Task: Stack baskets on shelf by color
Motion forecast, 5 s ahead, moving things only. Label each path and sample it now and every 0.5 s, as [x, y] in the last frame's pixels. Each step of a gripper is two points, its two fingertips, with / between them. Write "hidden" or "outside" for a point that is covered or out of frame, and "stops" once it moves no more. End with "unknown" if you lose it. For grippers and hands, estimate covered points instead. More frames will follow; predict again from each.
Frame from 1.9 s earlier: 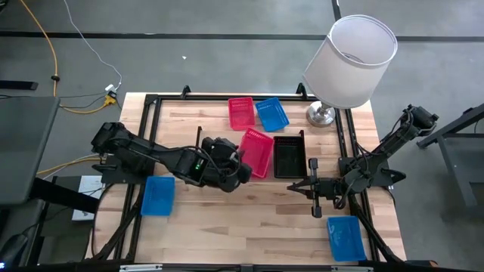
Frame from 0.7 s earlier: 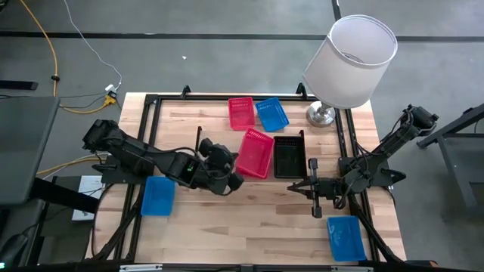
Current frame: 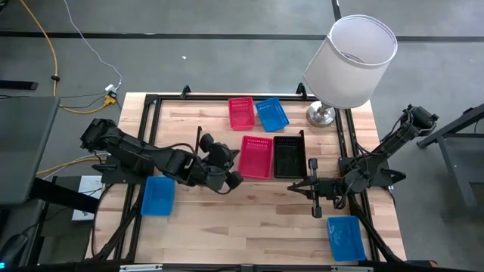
robot's left gripper: [239, 151]/[239, 151] [232, 163]/[232, 163] [238, 167]/[238, 167] [244, 173]/[244, 173] [233, 162]/[233, 162] [216, 118]/[217, 119] [221, 96]/[229, 99] [231, 105]/[240, 107] [225, 96]/[234, 99] [223, 102]/[231, 104] [224, 106]/[232, 108]

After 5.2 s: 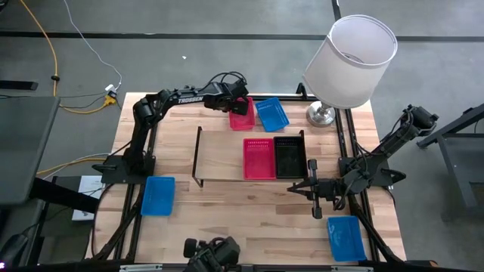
pink plastic basket: [241, 113] [242, 113] [242, 113] [242, 117] [243, 118] [244, 118] [245, 118] [246, 107] [244, 92] [257, 114] [261, 134]
robot's left gripper: [224, 106]/[232, 108] [226, 109]/[234, 111] [227, 110]/[234, 112] [230, 112]/[232, 112] [233, 110]/[233, 110] [233, 110]/[233, 110] [235, 110]/[235, 110] [238, 101]/[239, 101] [231, 78]/[231, 78] [245, 107]/[245, 107] [242, 144]/[242, 145]

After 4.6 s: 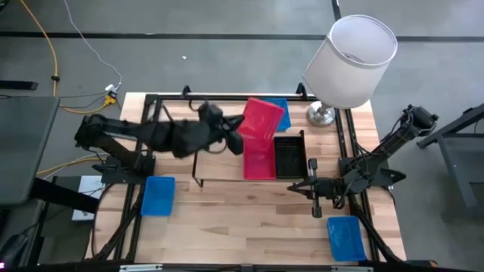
pink plastic basket: [261, 120] [261, 137] [261, 154] [258, 157] stops
robot's left gripper: [243, 114]/[243, 114] [241, 149]/[241, 149] [243, 155]/[243, 155] [246, 155]/[248, 156] [243, 149]/[247, 154] [254, 157]/[254, 158] [252, 155]/[252, 155] [228, 155]/[228, 155] [207, 167]/[207, 167] [204, 160]/[204, 160] [203, 159]/[203, 160]

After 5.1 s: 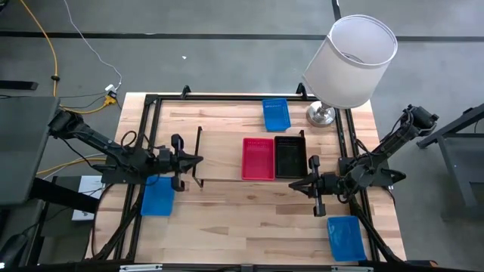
blue plastic basket: [346, 239] [346, 239] [346, 239] [346, 239] [346, 239] [346, 239] [346, 239] [346, 239] [346, 239] [346, 238] [330, 240]
robot's right gripper: [289, 186]/[289, 186] [289, 186]/[289, 186] [288, 188]/[288, 188] [288, 194]/[288, 194] [302, 232]/[302, 232] [325, 254]/[325, 254] [334, 235]/[334, 235] [334, 236]/[335, 236] [327, 242]/[338, 238] [325, 241]/[336, 238] [326, 249]/[326, 249]

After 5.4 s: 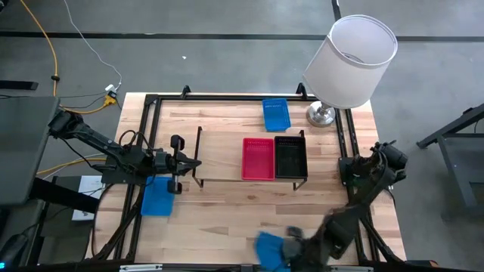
blue plastic basket: [275, 255] [240, 217] [232, 167] [226, 159] [223, 161] [221, 158] stops
robot's left gripper: [201, 163]/[201, 163] [187, 179]/[187, 179] [183, 185]/[183, 185] [187, 178]/[187, 178] [187, 178]/[187, 178] [188, 177]/[188, 177] [188, 177]/[188, 177] [188, 177]/[188, 177] [191, 172]/[191, 173] [192, 169]/[192, 169] [197, 156]/[197, 156]
robot's right gripper: [285, 267]/[285, 267] [241, 214]/[241, 214] [243, 161]/[243, 161] [238, 159]/[238, 159] [237, 164]/[237, 164] [235, 158]/[234, 158] [235, 158]/[232, 156] [237, 153]/[230, 150] [253, 145]/[250, 142] [288, 153]/[288, 153] [298, 155]/[298, 155]

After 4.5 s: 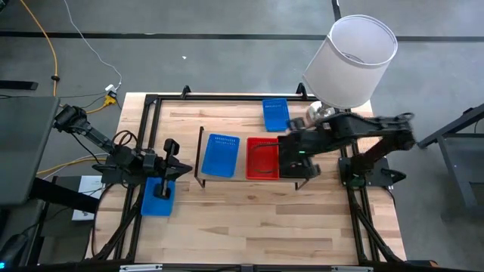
robot's left gripper: [192, 169]/[192, 169] [197, 156]/[197, 156] [201, 156]/[201, 156] [207, 156]/[207, 156] [209, 162]/[209, 162] [207, 170]/[207, 170] [201, 168]/[201, 168] [195, 172]/[195, 172] [192, 193]/[192, 193] [159, 197]/[159, 197] [152, 197]/[150, 200]
robot's right gripper: [288, 153]/[288, 153] [298, 155]/[298, 155] [292, 158]/[292, 158] [291, 159]/[291, 159] [291, 158]/[291, 158] [291, 158]/[291, 158] [290, 158]/[290, 158] [293, 161]/[293, 161] [292, 167]/[292, 167] stops

